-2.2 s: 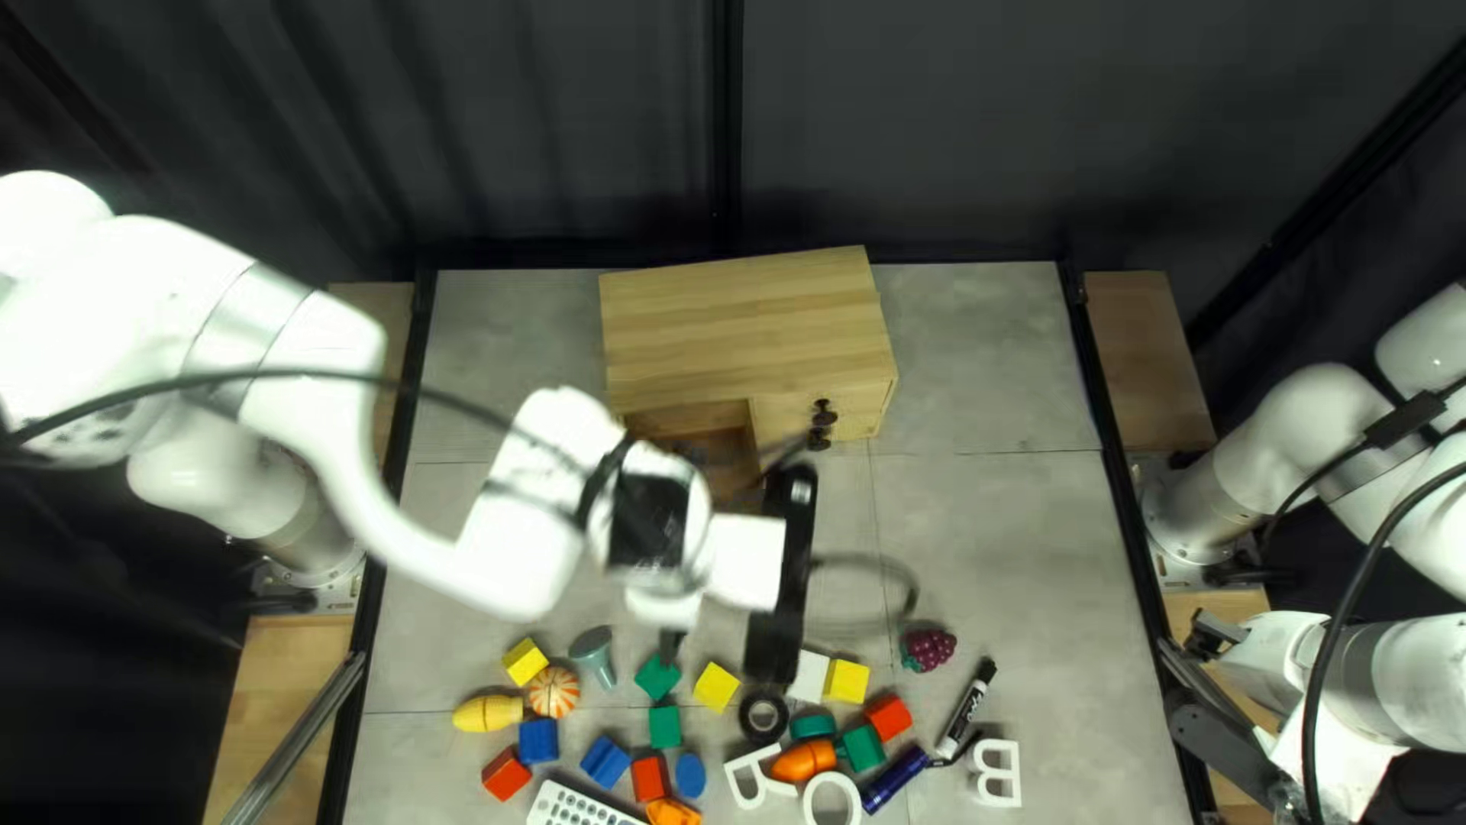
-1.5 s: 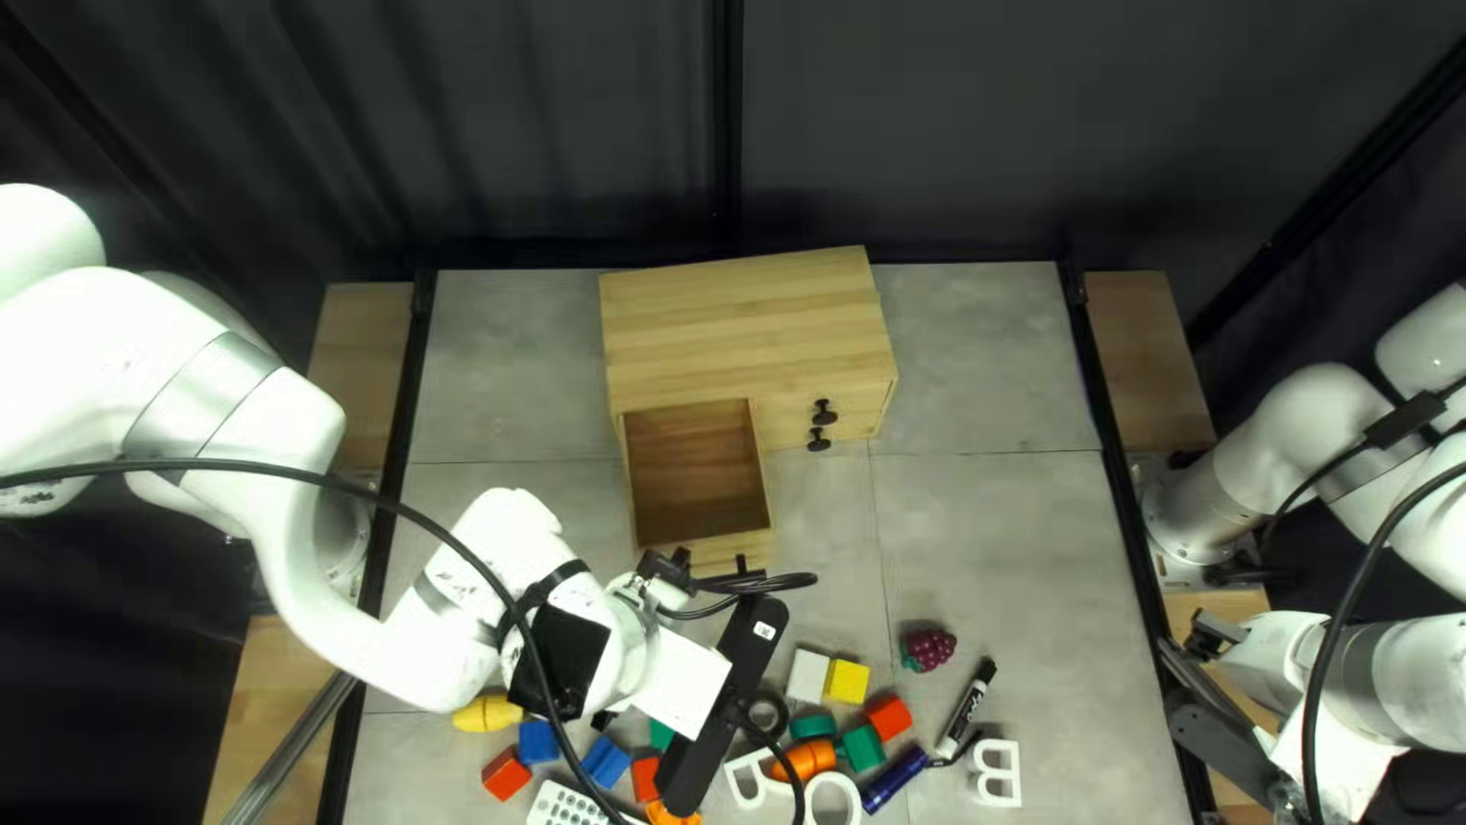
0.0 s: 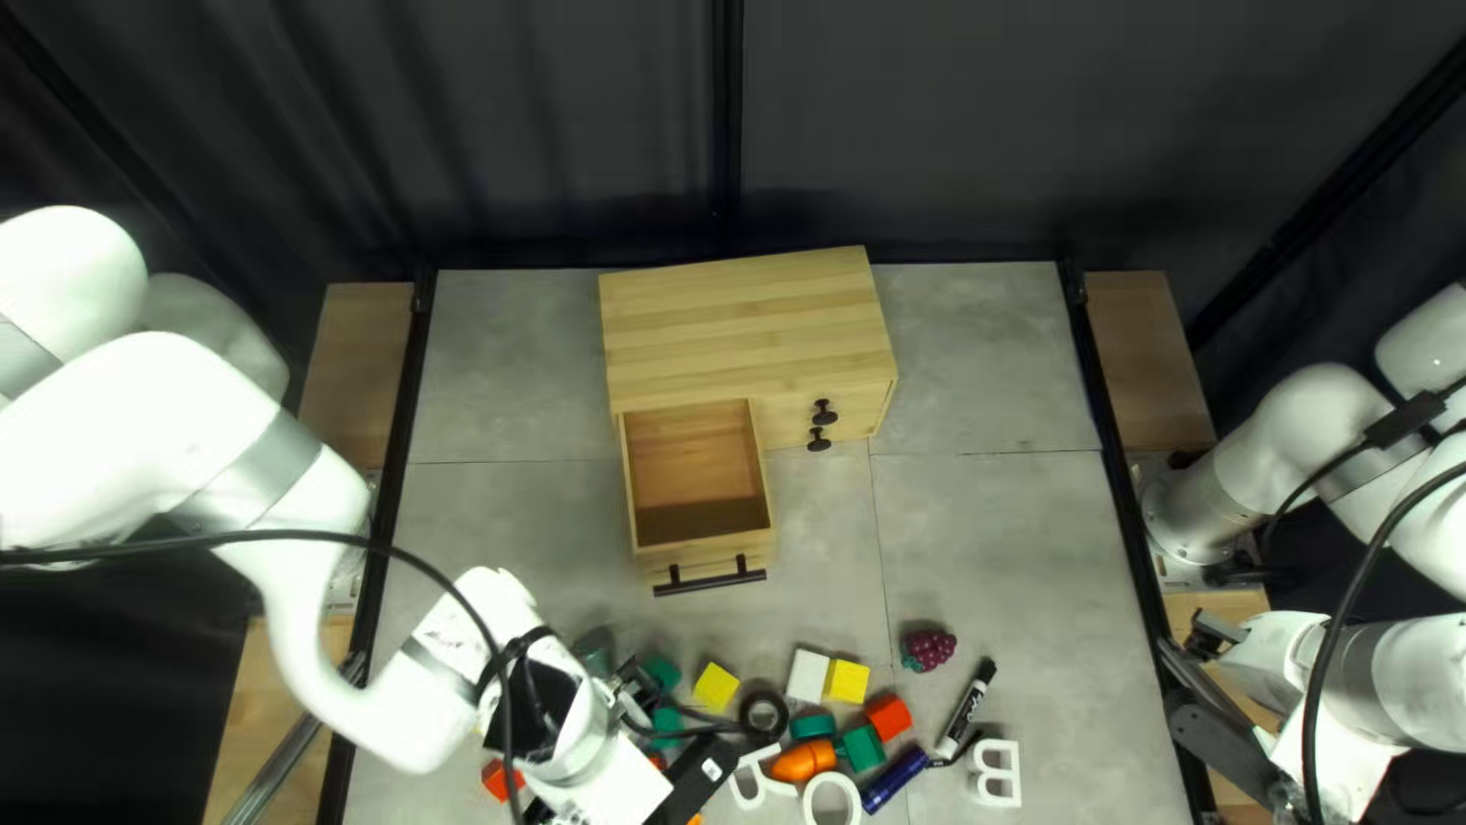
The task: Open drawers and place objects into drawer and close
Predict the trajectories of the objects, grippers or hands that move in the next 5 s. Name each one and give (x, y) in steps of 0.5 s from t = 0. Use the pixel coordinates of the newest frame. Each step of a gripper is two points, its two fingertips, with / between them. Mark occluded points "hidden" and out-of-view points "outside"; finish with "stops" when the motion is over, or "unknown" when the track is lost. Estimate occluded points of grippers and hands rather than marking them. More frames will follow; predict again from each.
left gripper: (632, 697)/(580, 793) (636, 708)/(580, 794) (635, 715)/(580, 797) (627, 730)/(586, 787) (619, 742)/(591, 777) (624, 681)/(598, 715) (665, 559)/(641, 595) (690, 458)/(675, 528) (672, 494)/(644, 597) (628, 610)/(572, 706) (579, 707)/(505, 791)

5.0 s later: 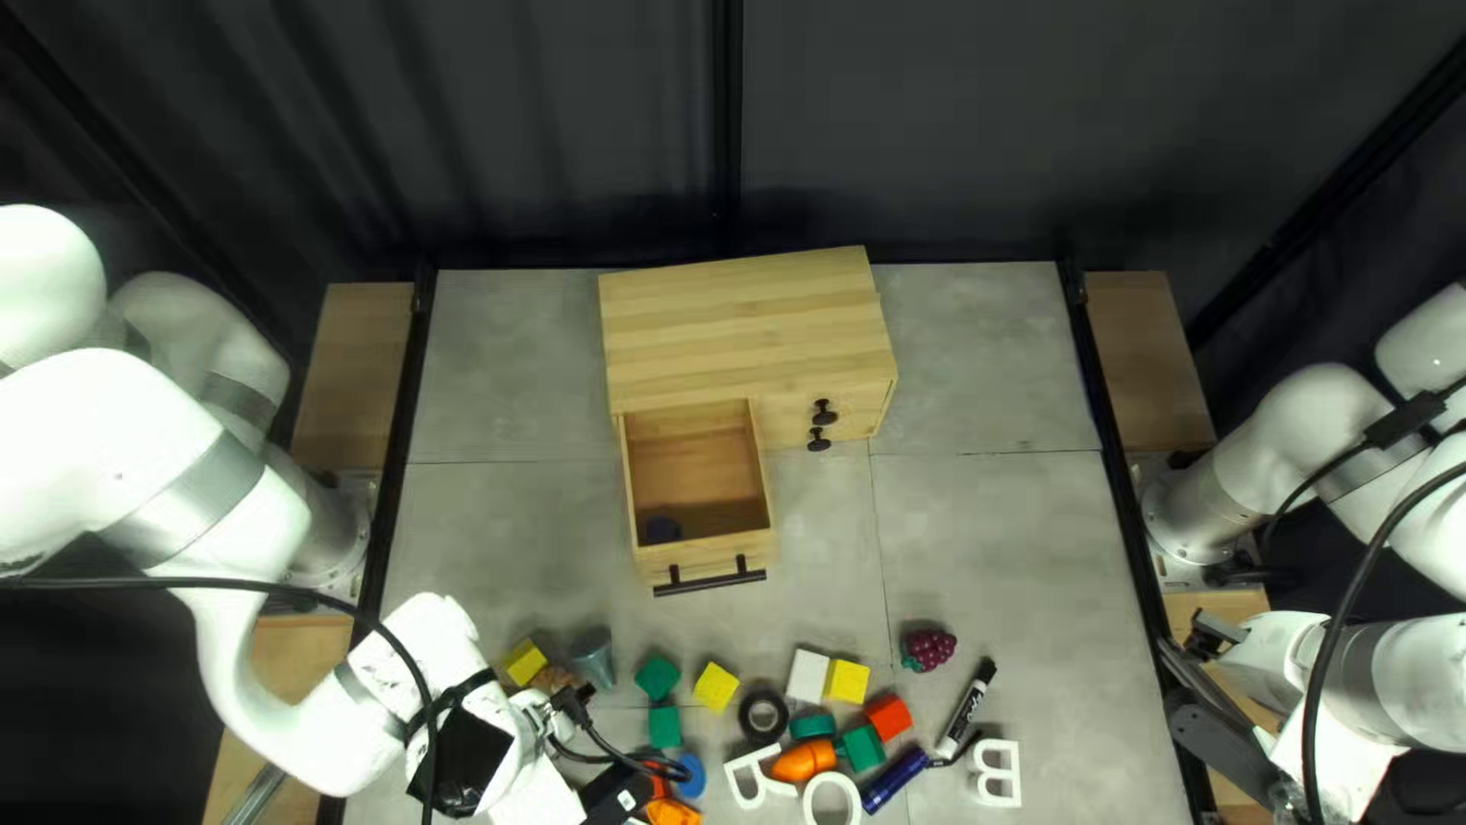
left gripper: (575, 715)/(499, 798) (572, 693)/(495, 766) (570, 675)/(492, 741) (567, 662)/(492, 729) (563, 632)/(491, 703) (559, 623)/(495, 699) (557, 621)/(495, 694) (541, 644)/(511, 678) (546, 634)/(518, 669) (607, 570)/(581, 606) (646, 536)/(617, 581)

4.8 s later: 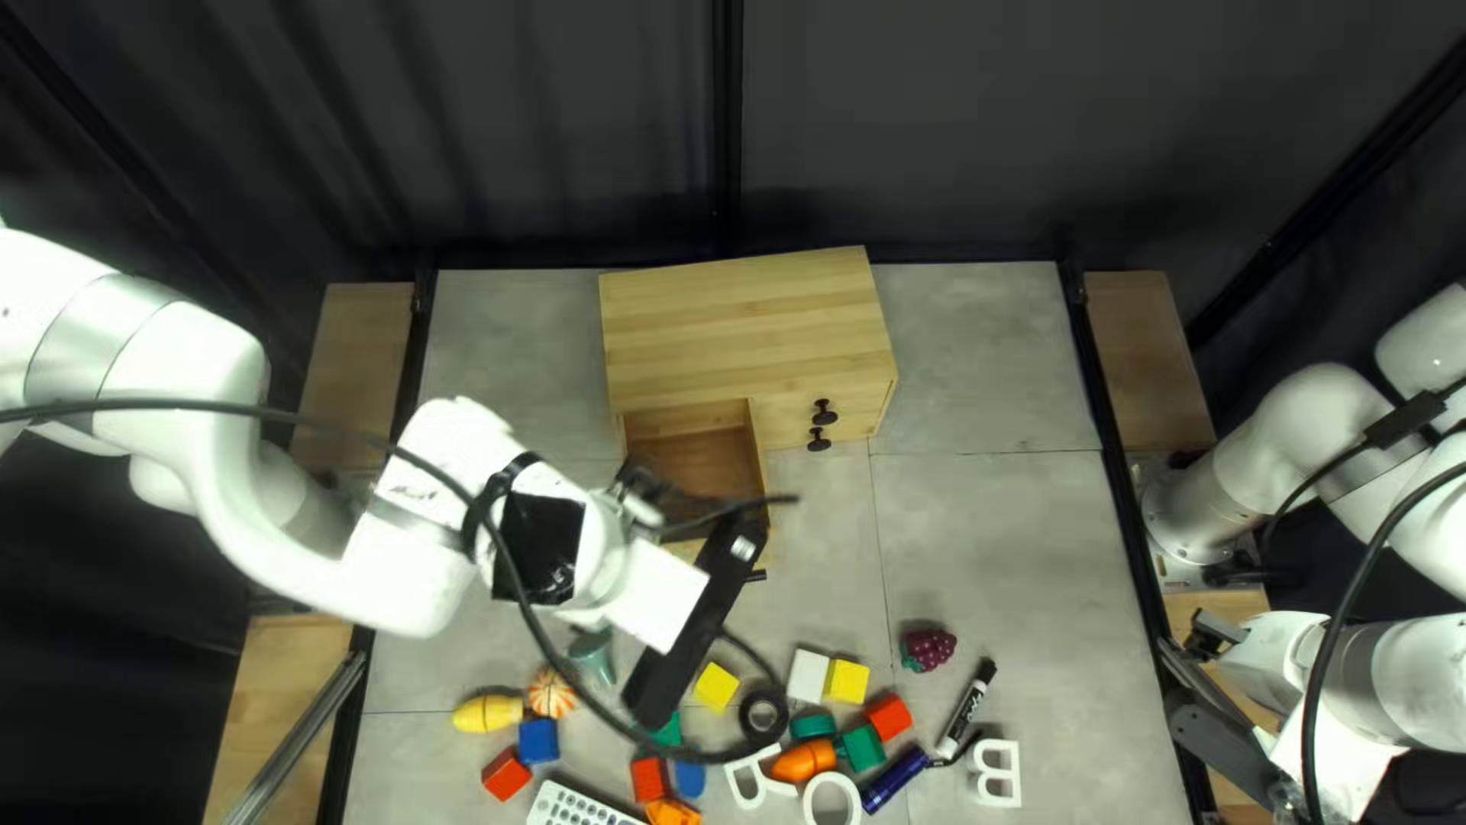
yellow toy corn: (486, 715) (486, 715) (486, 715) hidden hidden hidden hidden hidden (552, 600) hidden hidden
left gripper: (648, 527)/(623, 564) (643, 555)/(605, 618) (637, 582)/(587, 673) (609, 613)/(552, 713) (566, 647)/(506, 743) (524, 679)/(463, 771) (502, 692)/(479, 731) (495, 679)/(477, 716) (531, 582)/(520, 619) (645, 475)/(634, 525) (650, 480)/(636, 583)

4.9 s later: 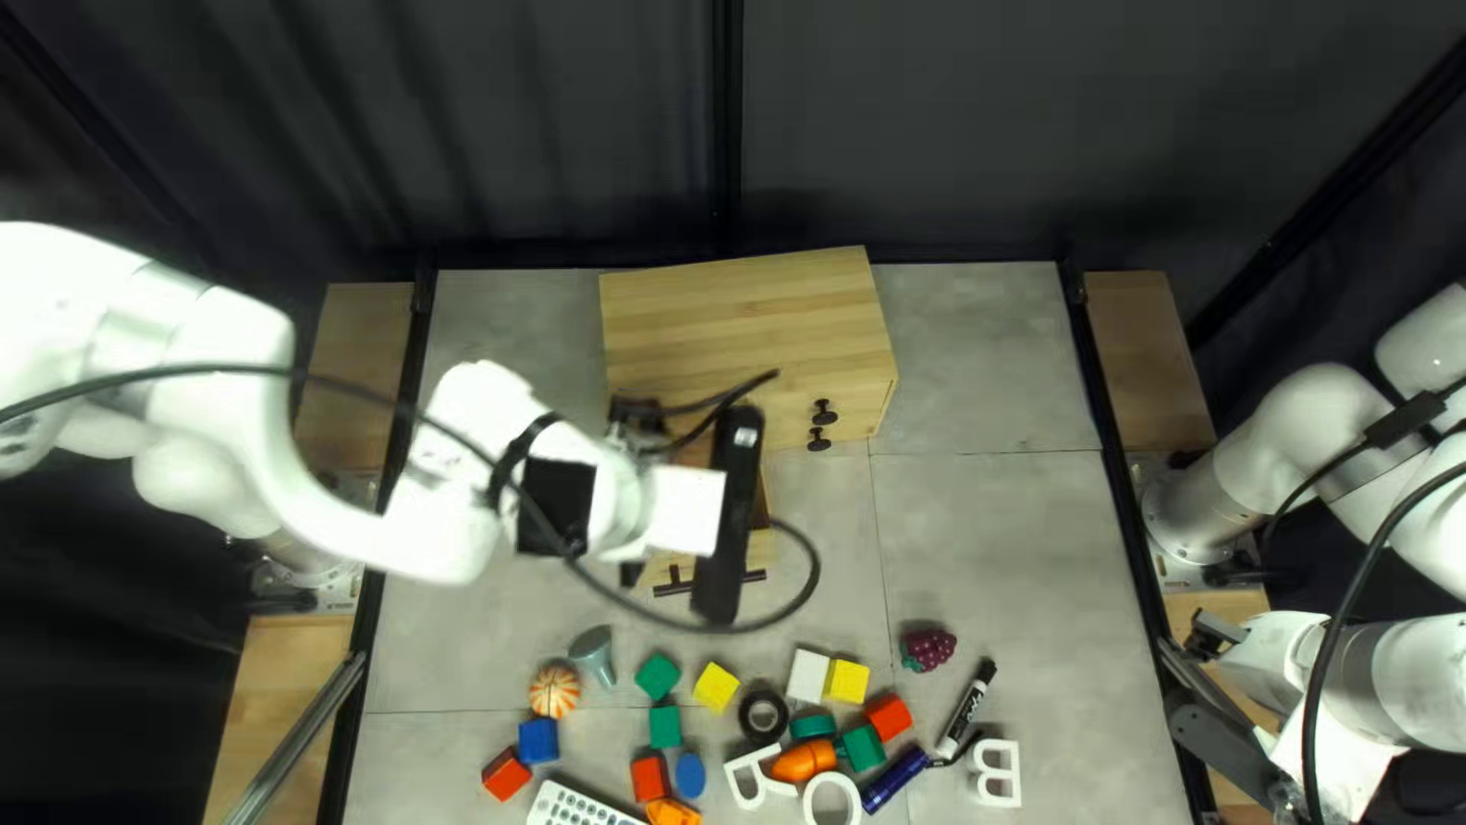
peeled toy orange: (554, 690) hidden hidden hidden hidden hidden hidden hidden hidden (724, 442) (724, 442)
left gripper: (660, 451)/(650, 555) (601, 621)/(564, 727) (568, 630)/(574, 730) (536, 638)/(584, 733) (533, 649)/(580, 726) (538, 660)/(571, 718) (548, 644)/(573, 690) (567, 587)/(590, 632) (609, 505)/(643, 576) (629, 493)/(650, 598) (605, 568)/(594, 678)

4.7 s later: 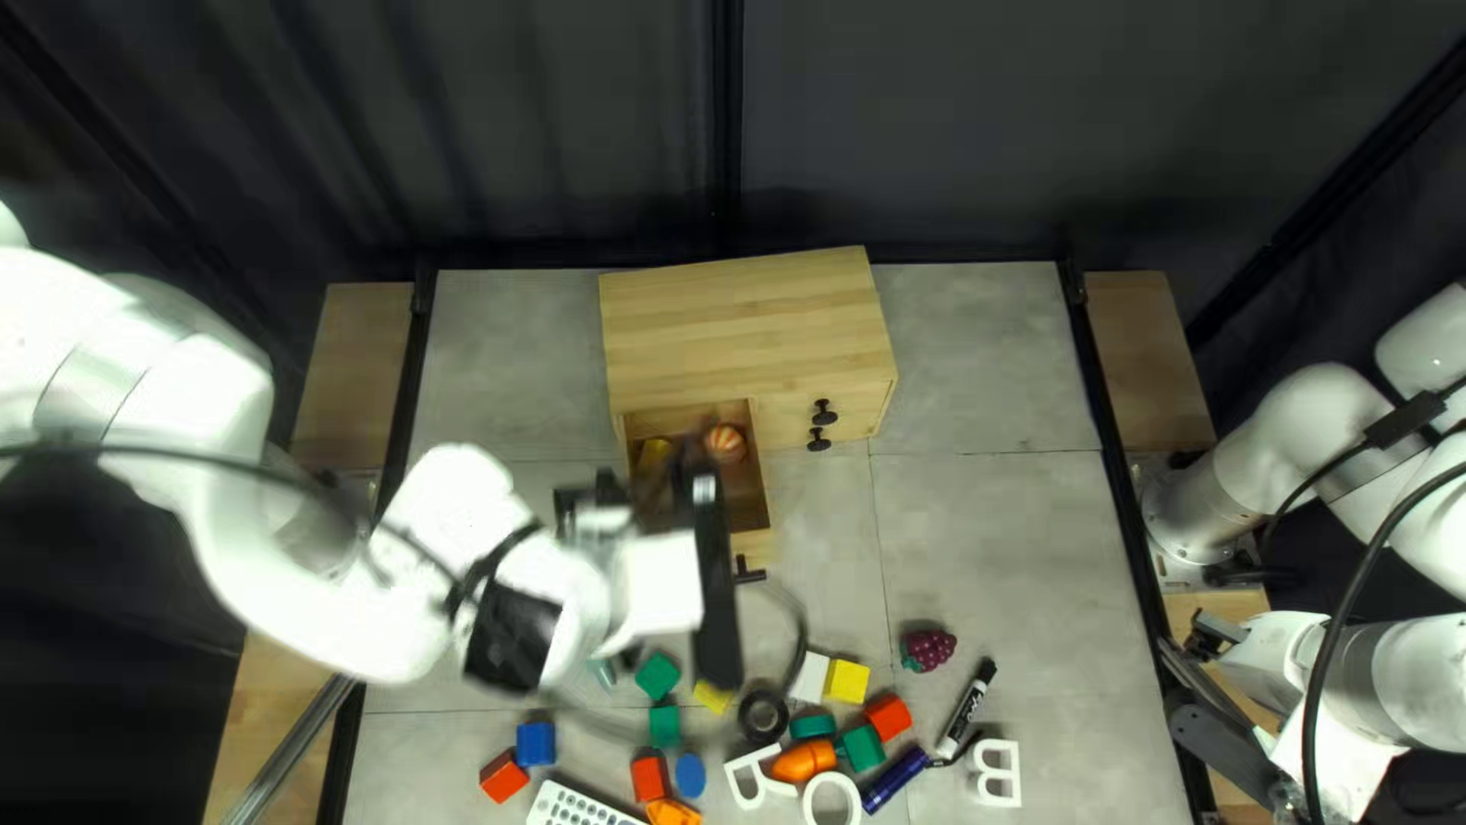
left gripper: (621, 525)/(623, 639) (593, 601)/(571, 708) (565, 678)/(520, 777) (558, 701)/(504, 798) (557, 688)/(513, 781) (555, 687)/(519, 777) (549, 699)/(524, 773) (542, 705)/(528, 770) (541, 709)/(532, 750) (555, 631)/(549, 672) (637, 482)/(633, 533)

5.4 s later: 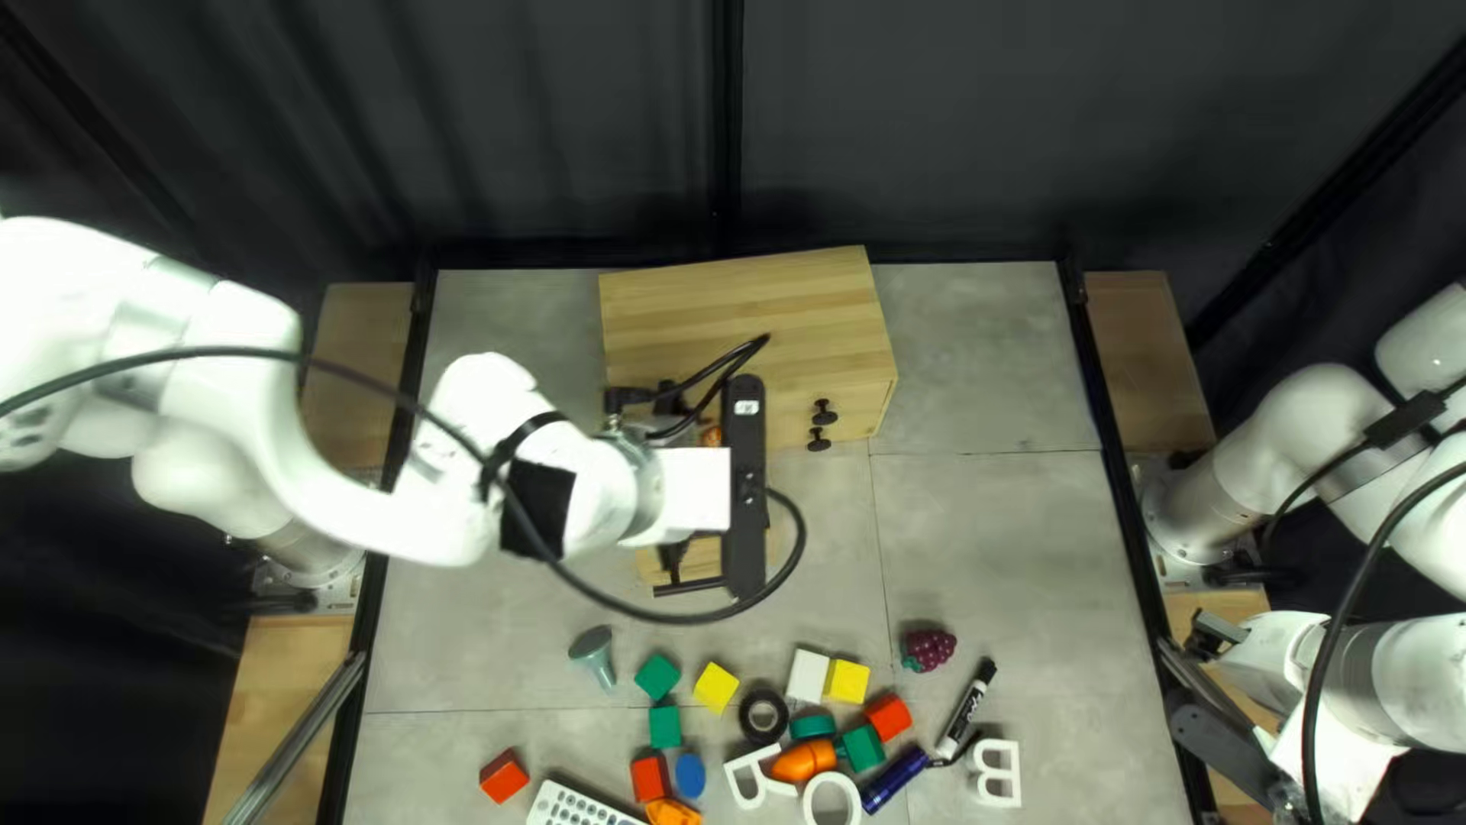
red cube: (504, 777) (504, 777) (504, 777) hidden hidden hidden (648, 541) hidden (669, 504) stops
left gripper: (689, 449)/(685, 550) (562, 600)/(531, 717) (521, 738)/(461, 820) (529, 741)/(471, 813) (527, 748)/(483, 800) (533, 714)/(503, 750) (648, 537)/(629, 574) (677, 454)/(657, 553) (610, 576)/(556, 673) (631, 649)/(558, 730) (658, 689)/(574, 755)

